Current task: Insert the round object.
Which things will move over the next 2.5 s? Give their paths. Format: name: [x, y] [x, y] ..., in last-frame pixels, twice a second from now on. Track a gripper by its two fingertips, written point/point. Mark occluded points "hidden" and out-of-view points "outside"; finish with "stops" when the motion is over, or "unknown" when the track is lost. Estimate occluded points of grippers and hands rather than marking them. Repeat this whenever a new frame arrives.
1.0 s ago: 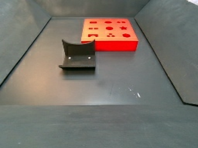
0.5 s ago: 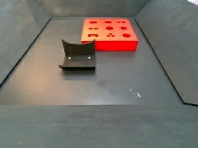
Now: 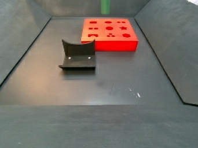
green cylinder peg: [106, 1] [108, 8] [109, 12] [111, 15] [111, 17] [110, 22]
robot gripper: outside [103, 4]/[114, 4] [105, 8]/[115, 8] [106, 12]/[116, 12] [106, 14]/[116, 14] [106, 19]/[115, 19]

